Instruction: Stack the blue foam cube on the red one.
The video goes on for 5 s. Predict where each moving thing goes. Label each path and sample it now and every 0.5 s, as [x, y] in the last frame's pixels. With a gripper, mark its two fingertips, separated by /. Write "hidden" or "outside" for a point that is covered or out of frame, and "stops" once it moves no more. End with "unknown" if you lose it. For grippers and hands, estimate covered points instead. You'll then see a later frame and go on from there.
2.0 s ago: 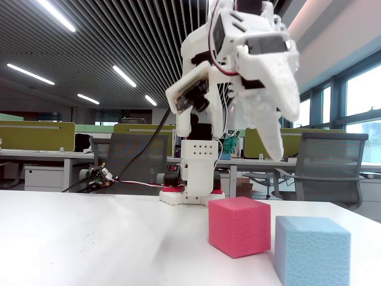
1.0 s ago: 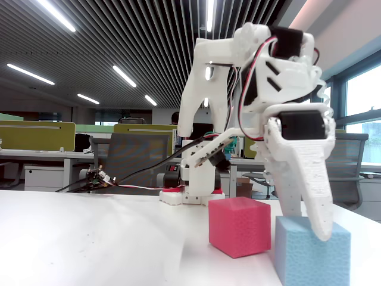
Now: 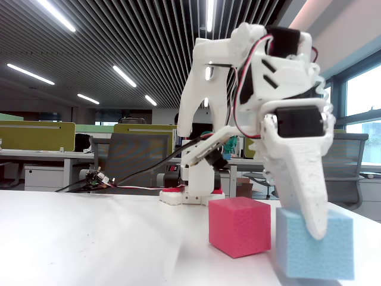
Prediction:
blue foam cube: [314, 244] [307, 165] [280, 126] [242, 133] [229, 158] [230, 183] stops
white robot gripper: [319, 238]/[296, 233] [309, 153]/[290, 163] [279, 112]/[268, 128] [238, 121]/[235, 133] [226, 148]/[225, 155] [226, 176]/[225, 179] [228, 174]/[227, 180] [232, 146]/[231, 163] [234, 95]/[233, 127] [209, 114]/[213, 142] [206, 129]/[209, 154]

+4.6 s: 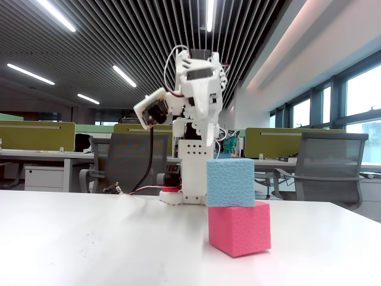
white robot gripper: [204, 117]/[209, 145] [206, 132]/[210, 156] [208, 146]/[210, 167] [209, 158]/[211, 175] [209, 156]/[210, 175] [206, 155]/[208, 175] [201, 156]/[204, 176] stops

